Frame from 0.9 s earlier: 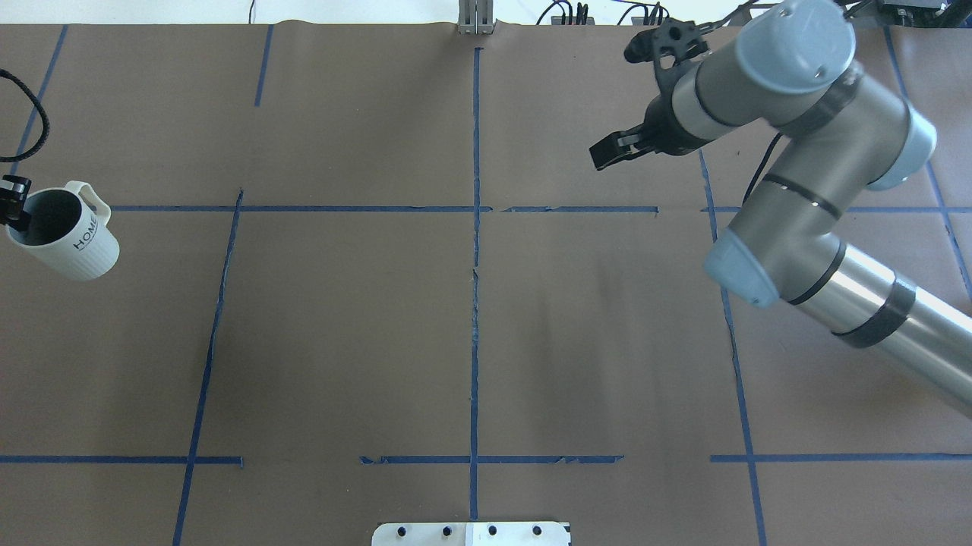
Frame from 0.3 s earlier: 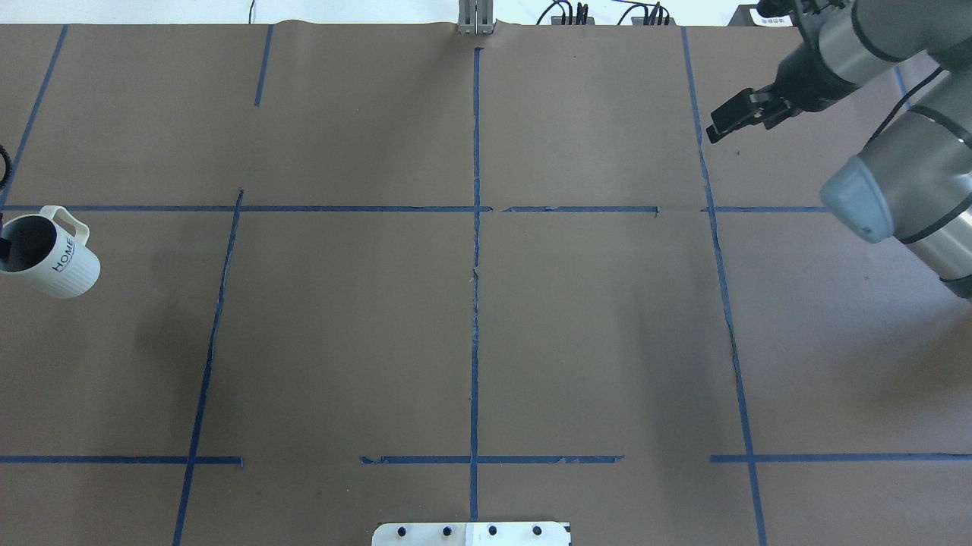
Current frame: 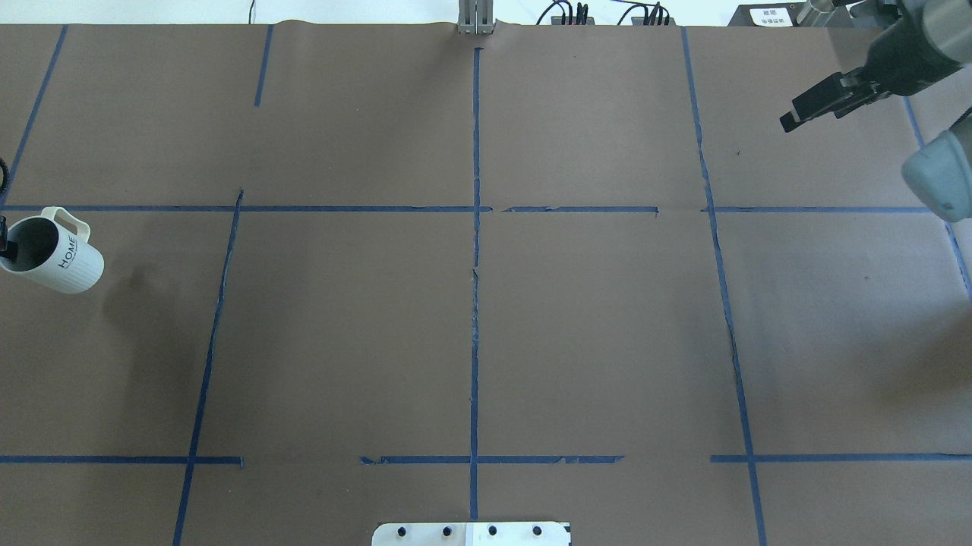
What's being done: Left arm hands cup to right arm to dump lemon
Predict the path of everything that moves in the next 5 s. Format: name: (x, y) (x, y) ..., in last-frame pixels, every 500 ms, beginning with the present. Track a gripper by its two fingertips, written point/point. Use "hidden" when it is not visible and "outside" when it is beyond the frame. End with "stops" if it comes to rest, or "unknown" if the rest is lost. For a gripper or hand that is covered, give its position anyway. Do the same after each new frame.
white HOME mug: (53, 253) (81, 274) (87, 281) stops
robot's left gripper: (12, 254)/(15, 253) (43, 274)/(46, 274) (32, 282)/(63, 281) outside outside outside outside outside stops
robot's right gripper: (799, 130)/(846, 116) (875, 156)/(918, 135) (915, 185)/(958, 164) (964, 203)/outside outside outside outside outside stops

